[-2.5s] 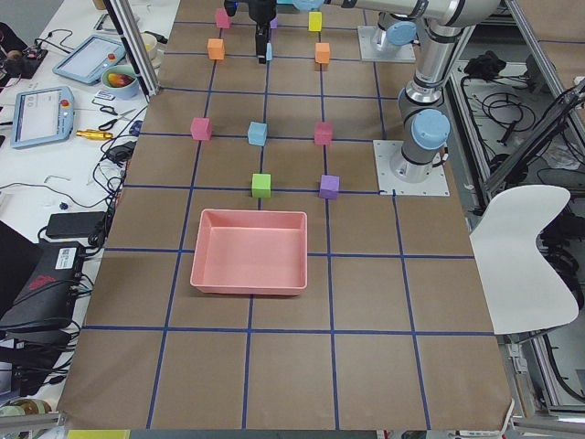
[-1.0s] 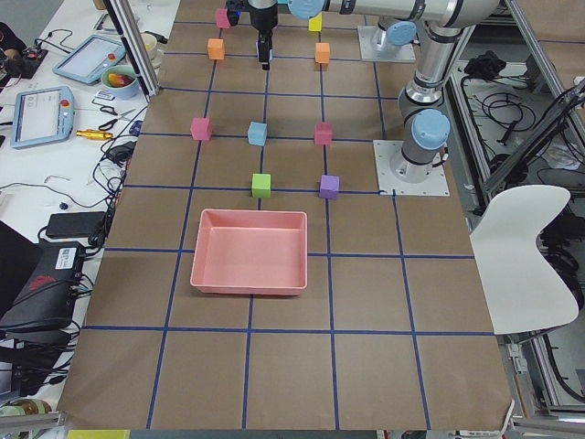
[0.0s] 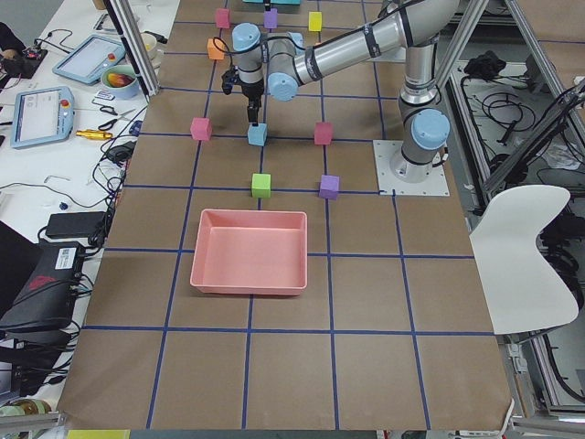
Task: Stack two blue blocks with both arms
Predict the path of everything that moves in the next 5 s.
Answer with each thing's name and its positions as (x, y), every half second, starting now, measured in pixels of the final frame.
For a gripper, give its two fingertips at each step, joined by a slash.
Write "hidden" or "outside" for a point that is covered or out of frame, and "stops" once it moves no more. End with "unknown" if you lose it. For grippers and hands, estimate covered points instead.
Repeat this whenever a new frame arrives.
light blue block: (258, 134) (258, 134) (258, 134) (258, 134) (258, 134) (258, 133) (255, 133) (248, 129) (242, 122) (235, 115) (234, 112)
light blue block: (264, 51) (264, 51) (264, 51) (256, 52) (245, 53) (236, 54) hidden hidden hidden hidden hidden
right gripper: (254, 126)/(254, 114) (255, 136)/(255, 124) (256, 139)/(256, 128) (255, 141)/(256, 129) (255, 142)/(255, 130) (254, 142)/(255, 132) (252, 140)/(253, 130) (246, 135)/(246, 125) (239, 128)/(240, 118) (232, 122)/(233, 112) (231, 118)/(232, 108)
left gripper: (268, 11)/(268, 3) (259, 39)/(259, 29) (262, 52)/(262, 42) (254, 55)/(254, 46) (243, 56)/(243, 48) (233, 59)/(234, 51) (239, 74)/(239, 66) (243, 80)/(243, 72) (247, 85)/(248, 77) (252, 91)/(252, 82) (253, 92)/(253, 82)

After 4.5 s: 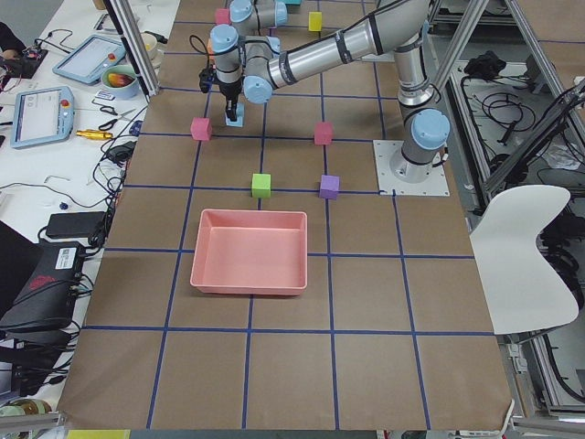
light blue block: (235, 115) (234, 112) (235, 106) (239, 94) (244, 84) (251, 75) stops
right gripper: (232, 122)/(233, 112) (231, 118)/(232, 108) (232, 112)/(233, 102) (238, 100)/(238, 90) (243, 90)/(244, 80) (250, 81)/(250, 71) (253, 81)/(253, 71) (254, 84)/(254, 71) (242, 77)/(242, 65) (237, 70)/(237, 59) (253, 66)/(253, 55)
left gripper: (252, 91)/(252, 82) (253, 92)/(253, 82) (252, 85)/(252, 74) (247, 63)/(247, 53) (250, 41)/(250, 31) (259, 20)/(259, 11) outside outside outside outside outside

